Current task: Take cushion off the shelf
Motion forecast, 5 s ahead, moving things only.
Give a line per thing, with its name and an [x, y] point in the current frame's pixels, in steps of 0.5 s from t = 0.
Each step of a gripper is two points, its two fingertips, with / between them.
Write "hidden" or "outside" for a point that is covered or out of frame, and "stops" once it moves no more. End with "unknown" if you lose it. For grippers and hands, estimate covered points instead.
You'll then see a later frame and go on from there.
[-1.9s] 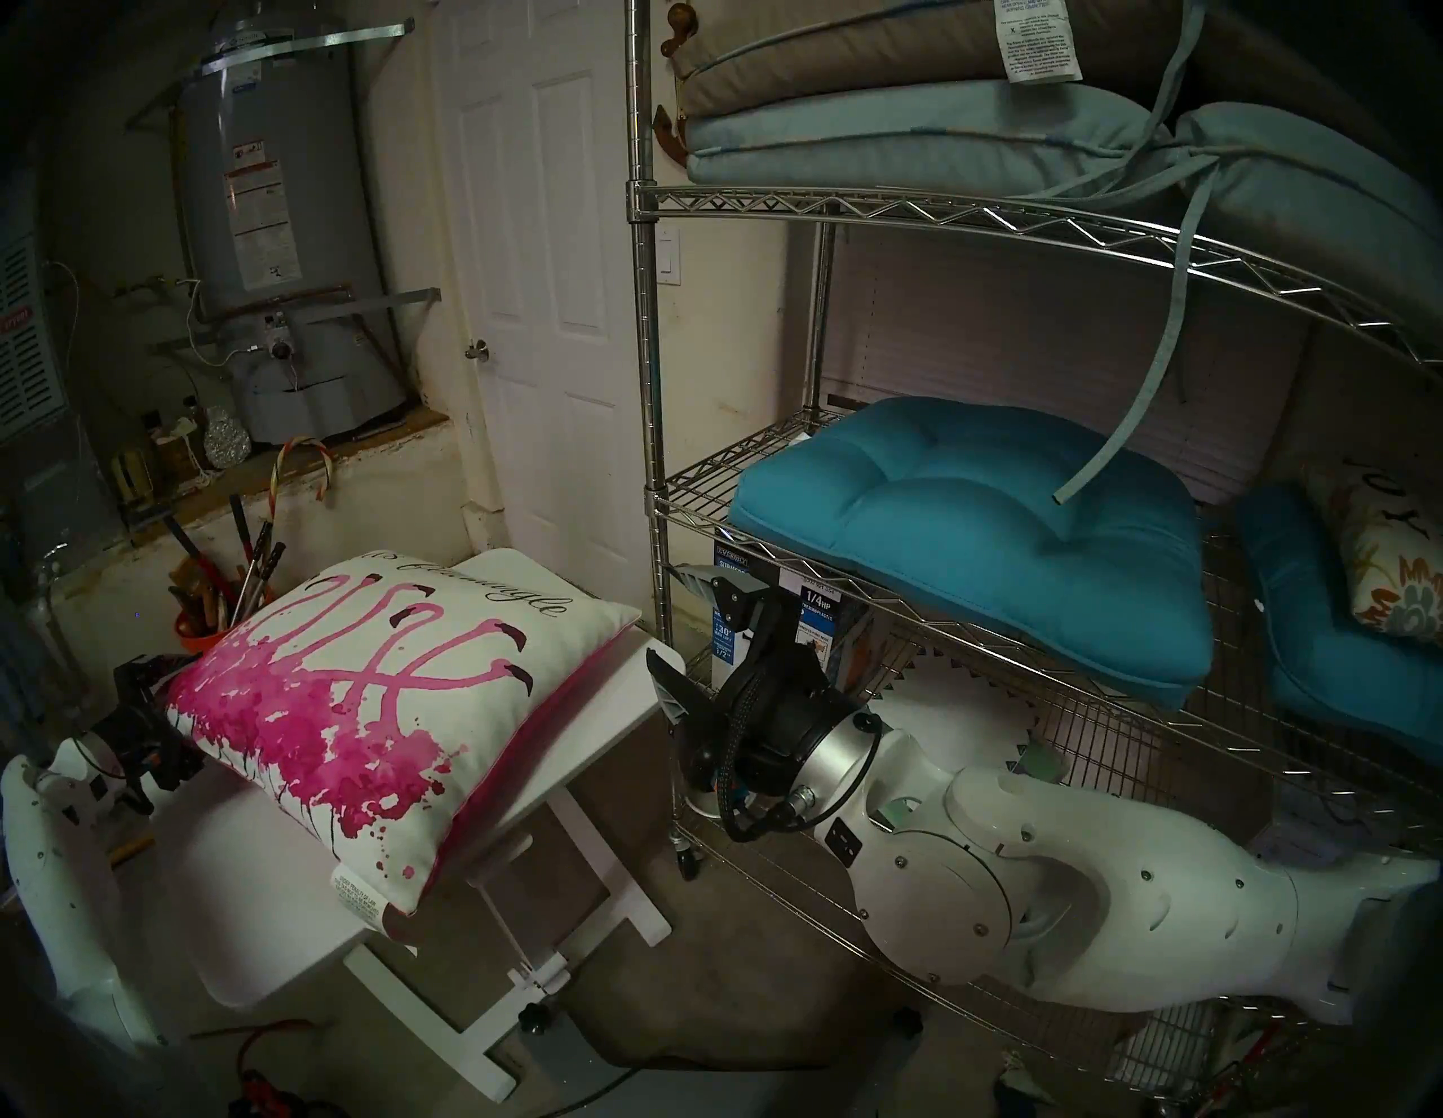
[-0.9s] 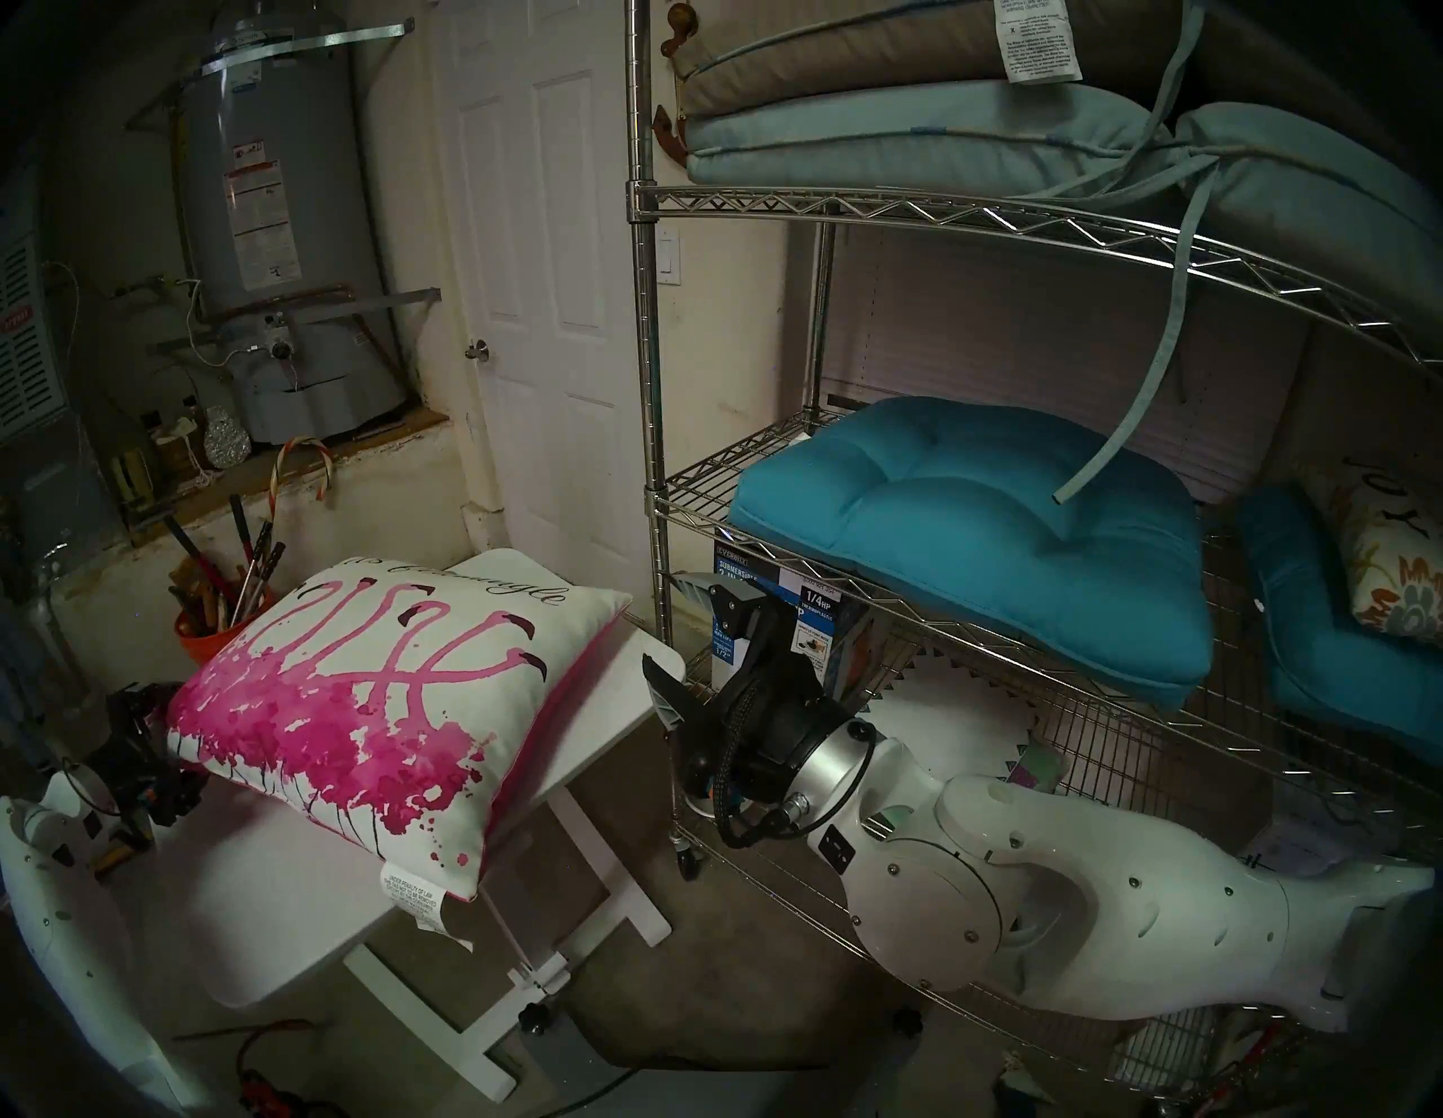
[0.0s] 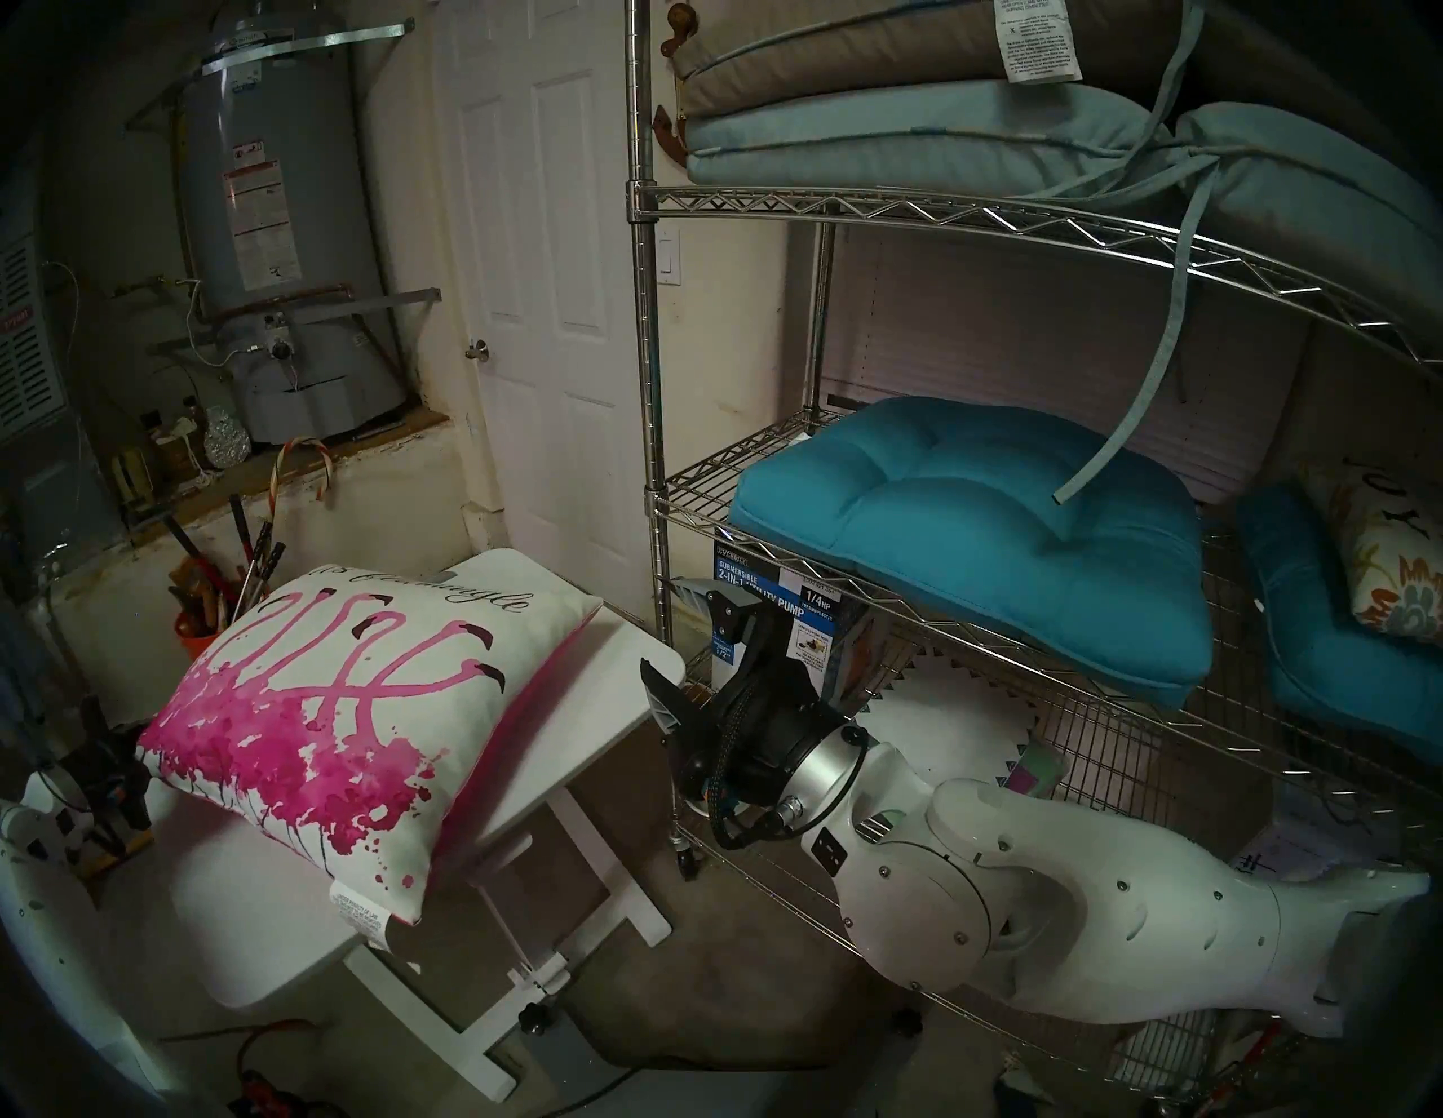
pink flamingo print pillow: [358, 715] [343, 717] [345, 719] [345, 719] [342, 718] [340, 719] stops
robot's left gripper: [168, 722]/[171, 730] [146, 687]/[148, 696] [160, 663]/[162, 672] [154, 632]/[167, 694] [150, 643]/[162, 705] [143, 659]/[155, 721] [140, 669]/[151, 732] [132, 672]/[143, 736] [128, 666]/[138, 731] [125, 660]/[135, 727] [133, 684]/[144, 752]
robot's right gripper: [672, 582]/[649, 662] [664, 601]/[642, 680] [671, 614]/[648, 693] [681, 613]/[655, 691] [674, 608]/[649, 685] [667, 605]/[642, 681] [664, 604]/[639, 680] [665, 604]/[639, 681] [666, 609]/[640, 685] [677, 616]/[649, 691] [685, 617]/[656, 692]

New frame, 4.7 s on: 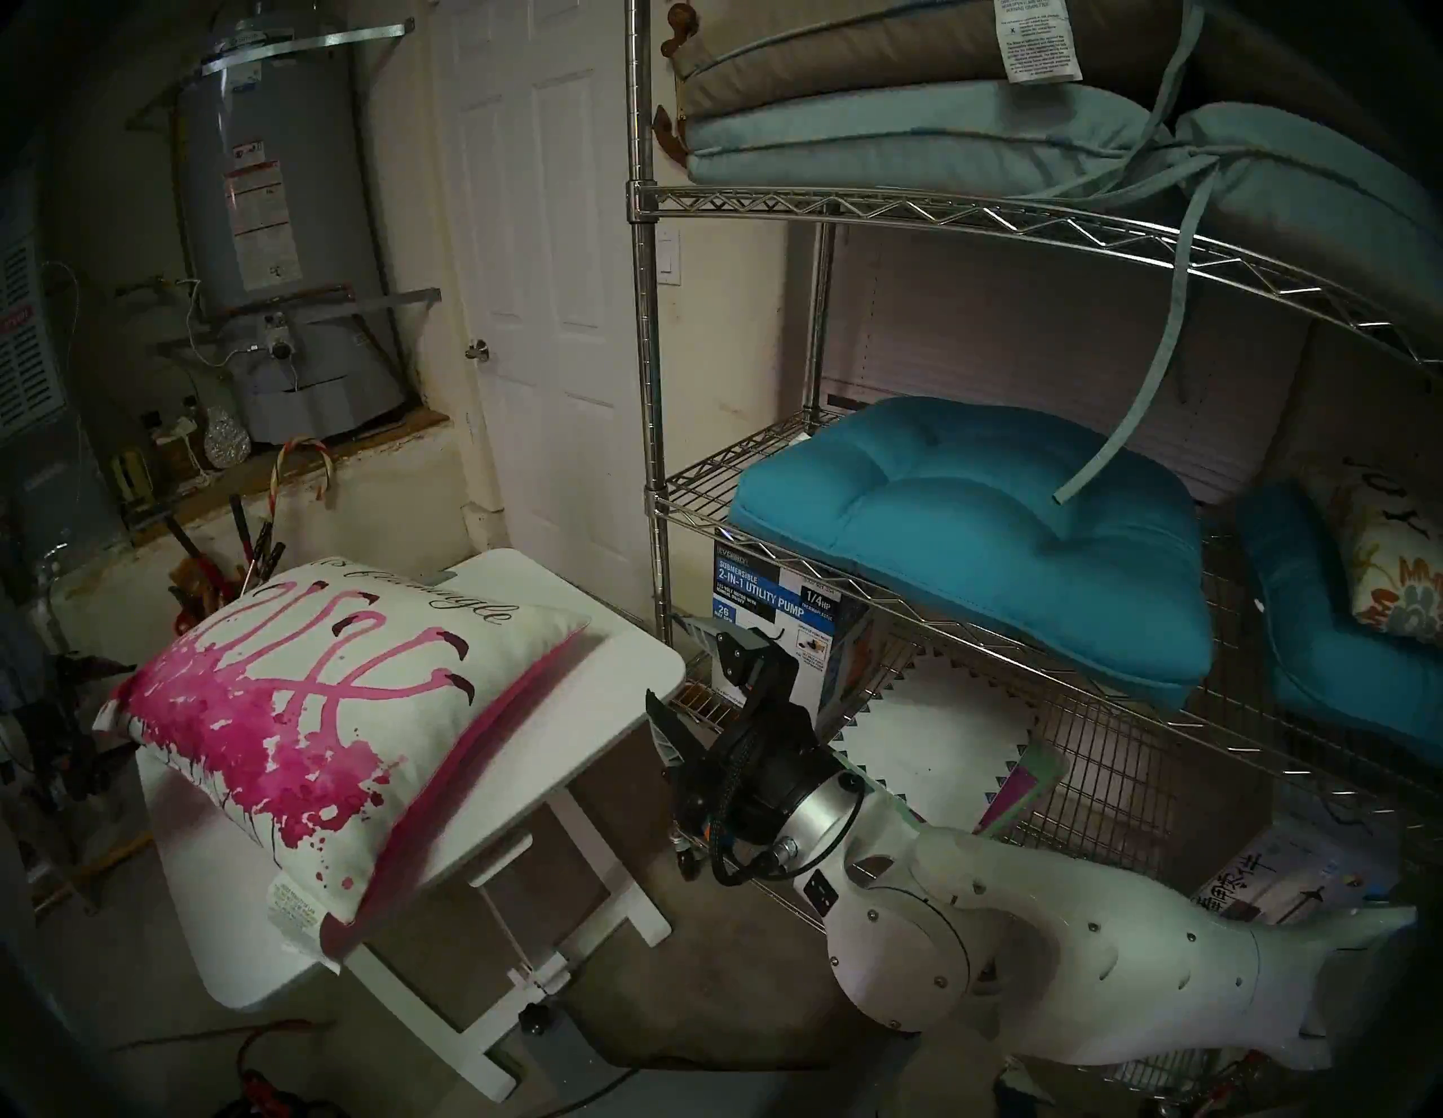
robot's left gripper: [127, 673]/[138, 740] [137, 690]/[149, 759] [139, 667]/[152, 738] [115, 599]/[127, 675] [126, 571]/[136, 657] [246, 510]/[248, 601] [371, 467]/[366, 559] [485, 454]/[474, 546] [550, 419]/[535, 515] [595, 384]/[577, 483] [618, 364]/[602, 465]
robot's right gripper: [682, 619]/[654, 694] [686, 610]/[655, 686] [703, 610]/[669, 687] [716, 630]/[680, 705] [749, 645]/[705, 718] [824, 625]/[766, 695] [917, 608]/[849, 675] [993, 596]/[919, 659] [1061, 600]/[986, 653] [1128, 601]/[1055, 645] [1174, 591]/[1090, 626]

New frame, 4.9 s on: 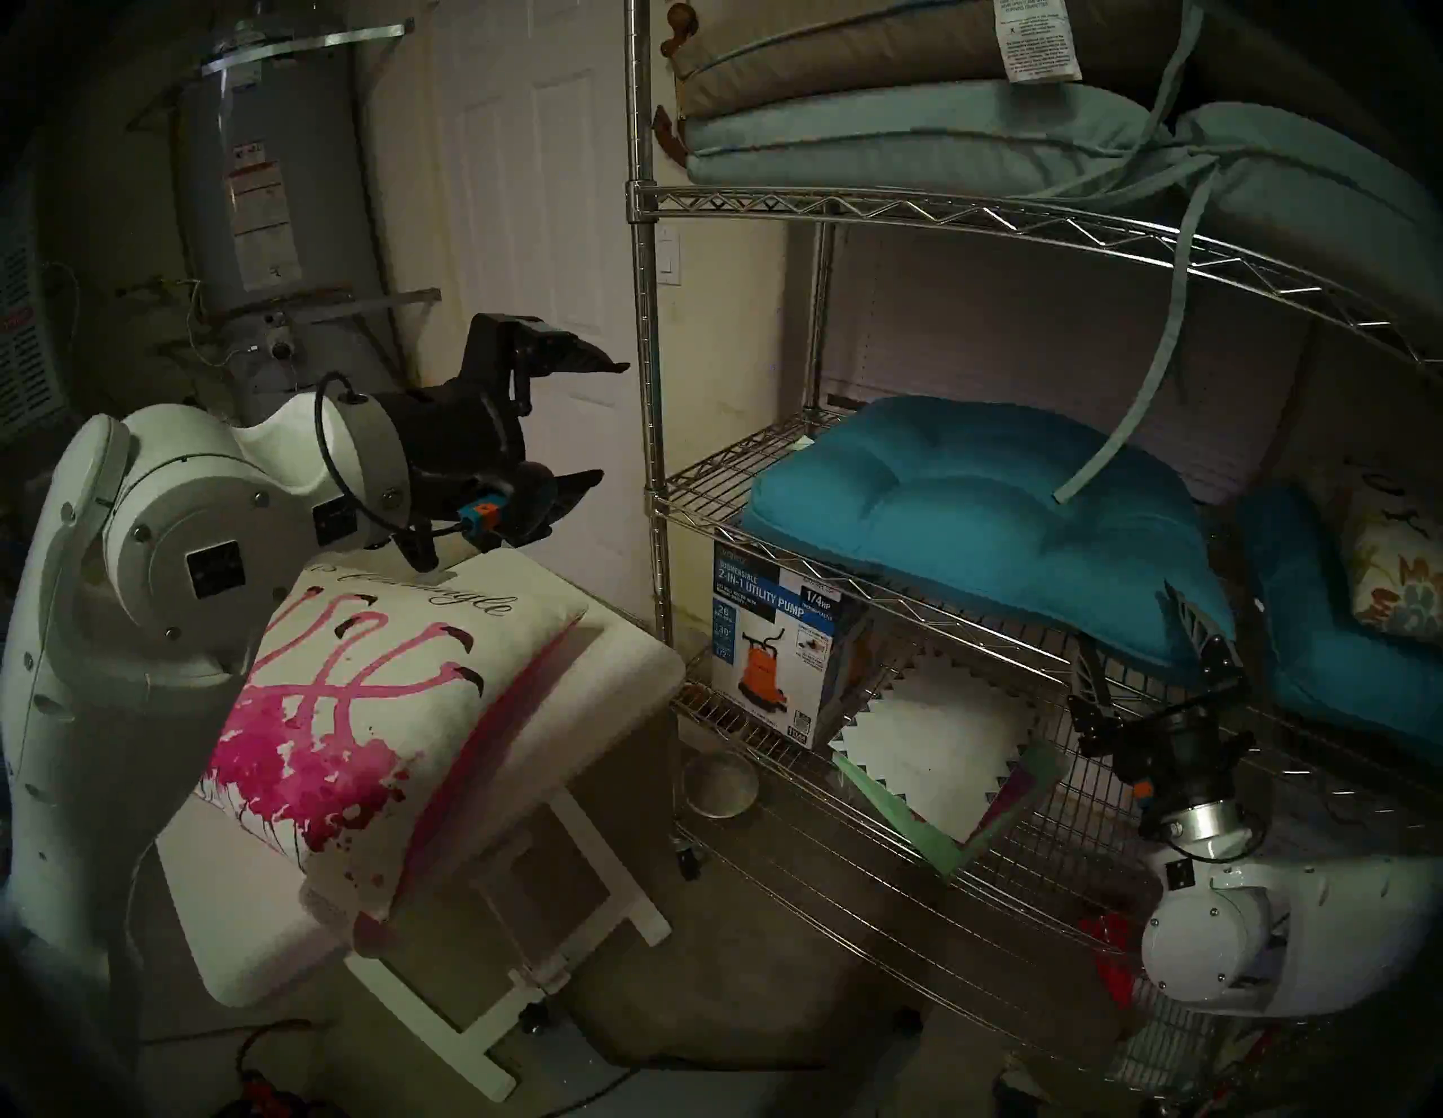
robot's left gripper: [616, 367]/[599, 468] [628, 354]/[611, 456] [631, 345]/[615, 446] [631, 336]/[616, 437] [632, 329]/[617, 430] [632, 324]/[618, 425] [634, 321]/[619, 421] stops
robot's right gripper: [1170, 590]/[1088, 627] [1170, 620]/[1071, 653] [1164, 643]/[1055, 676] [1170, 630]/[1060, 664] [1173, 621]/[1062, 657] [1175, 616]/[1064, 653] [1182, 604]/[1073, 641] [1210, 585]/[1124, 619] [1212, 598]/[1135, 632] [1190, 628]/[1116, 664] [1184, 645]/[1121, 683]

